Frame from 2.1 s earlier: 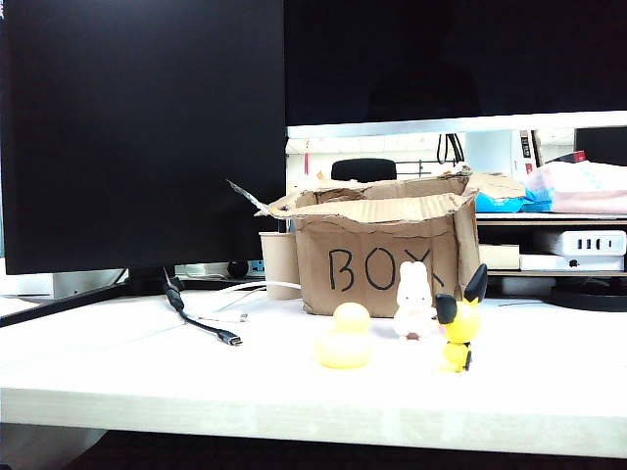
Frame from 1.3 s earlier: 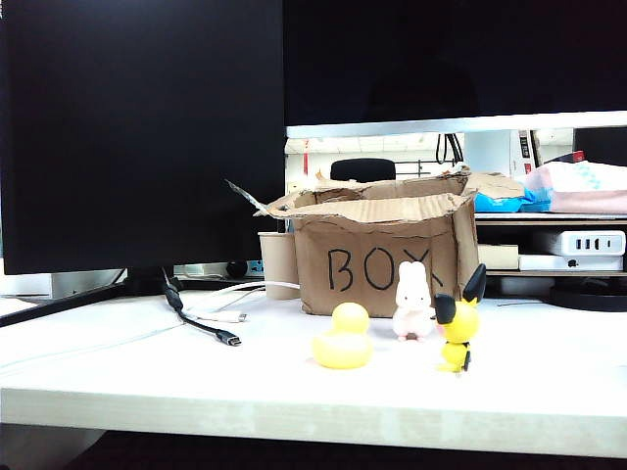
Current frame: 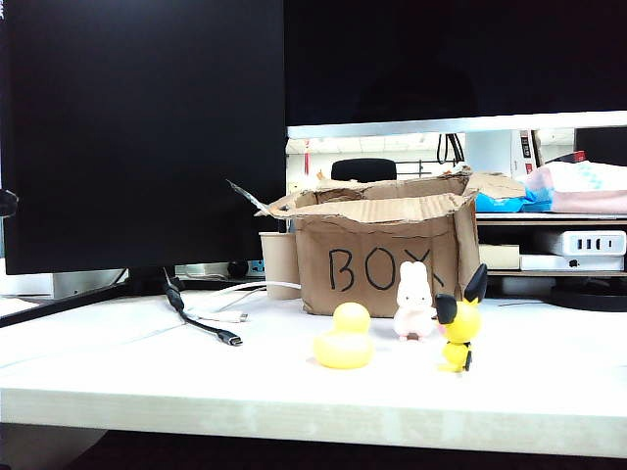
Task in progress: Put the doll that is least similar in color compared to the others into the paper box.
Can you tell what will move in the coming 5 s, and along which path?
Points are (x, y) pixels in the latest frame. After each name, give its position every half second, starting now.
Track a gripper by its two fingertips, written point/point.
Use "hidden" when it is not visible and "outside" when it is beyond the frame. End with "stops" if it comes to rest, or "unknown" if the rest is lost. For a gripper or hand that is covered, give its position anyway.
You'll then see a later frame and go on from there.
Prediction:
robot's left gripper: (20, 207)/(20, 207) (31, 205)/(31, 205) (42, 203)/(42, 203) stops
robot's right gripper: outside outside outside outside outside outside outside (522, 114)/(525, 116) (415, 203)/(418, 205) (402, 242)/(435, 251) (384, 247)/(422, 255)

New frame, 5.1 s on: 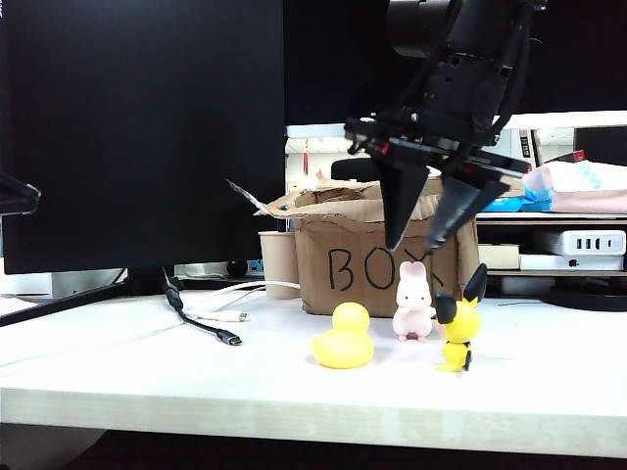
robot's right gripper: (385, 247)/(423, 254) (382, 252)/(443, 260) (369, 250)/(431, 259) (368, 141)/(427, 157) (356, 200)/(417, 210) (379, 238)/(437, 242) (379, 263)/(438, 264) (387, 276)/(444, 275) (400, 280)/(442, 279) (411, 278)/(429, 277) (416, 280)/(421, 280)

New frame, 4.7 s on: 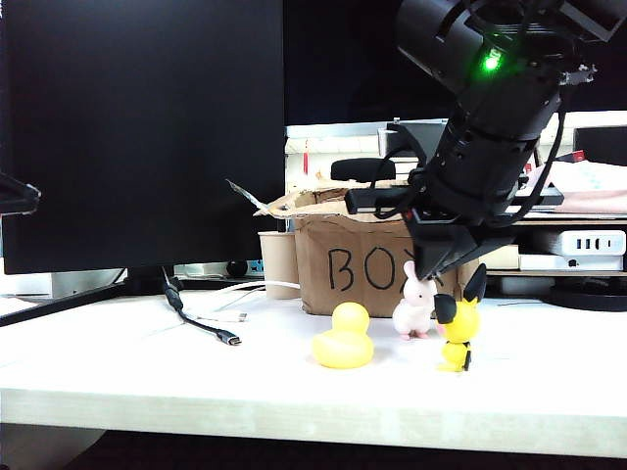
white rabbit doll: (415, 302) (415, 302) (414, 302) (414, 302) (414, 302) (414, 302) (410, 302) (409, 302) (411, 297) (408, 253) (402, 245)
robot's right gripper: (415, 278)/(425, 277) (419, 277)/(423, 277) (405, 269)/(432, 269) (391, 279)/(445, 278) (379, 286)/(439, 286) (379, 295)/(430, 294) (393, 291)/(418, 290) (392, 290)/(418, 290) (393, 290)/(417, 290) (392, 237)/(415, 238) (381, 220)/(404, 223)

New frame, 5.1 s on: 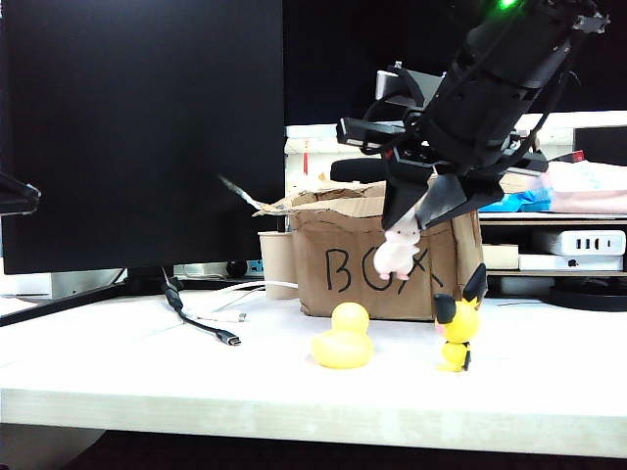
white rabbit doll: (400, 243) (387, 241) (353, 229) (309, 180) (302, 91) (355, 68) (383, 116) (389, 150) (390, 161) (405, 196) (408, 200)
robot's right gripper: (383, 226)/(407, 229) (379, 229)/(403, 234) (344, 202)/(367, 213) (297, 152)/(318, 170) (302, 58)/(315, 83) (369, 37)/(381, 57) (389, 90)/(405, 103) (379, 133)/(396, 141) (378, 145)/(396, 150) (390, 186)/(408, 188) (394, 190)/(412, 192)

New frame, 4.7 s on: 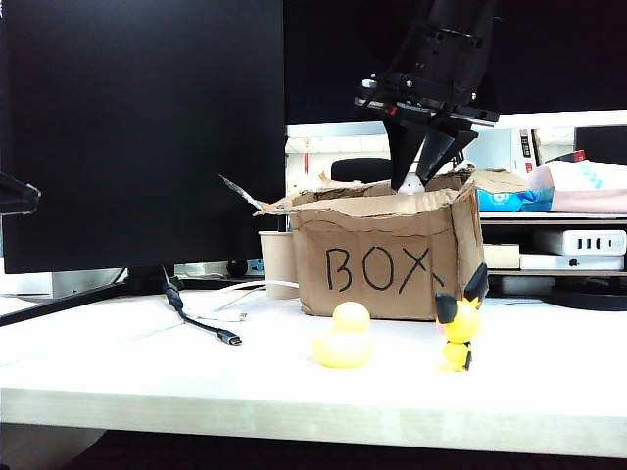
robot's right gripper: (393, 189)/(410, 190) (394, 190)/(412, 192) (391, 188)/(410, 190) (384, 186)/(413, 189) (367, 184)/(428, 190) (367, 184)/(428, 190) (400, 186)/(401, 186) (398, 116)/(401, 117) (431, 1)/(434, 2) (485, 10)/(488, 12) outside

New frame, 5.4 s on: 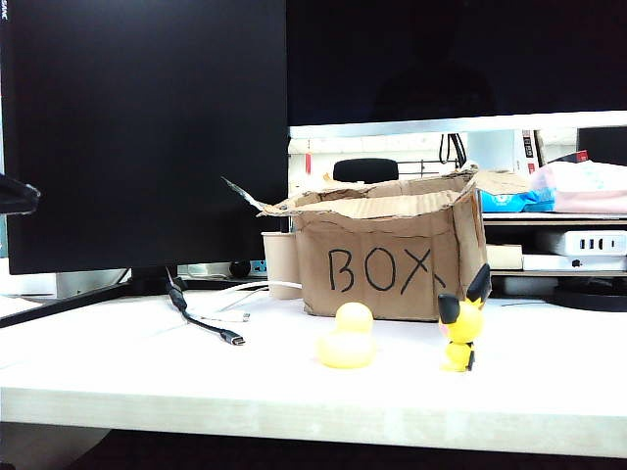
robot's left gripper: (40, 202)/(40, 202) outside outside outside outside stops

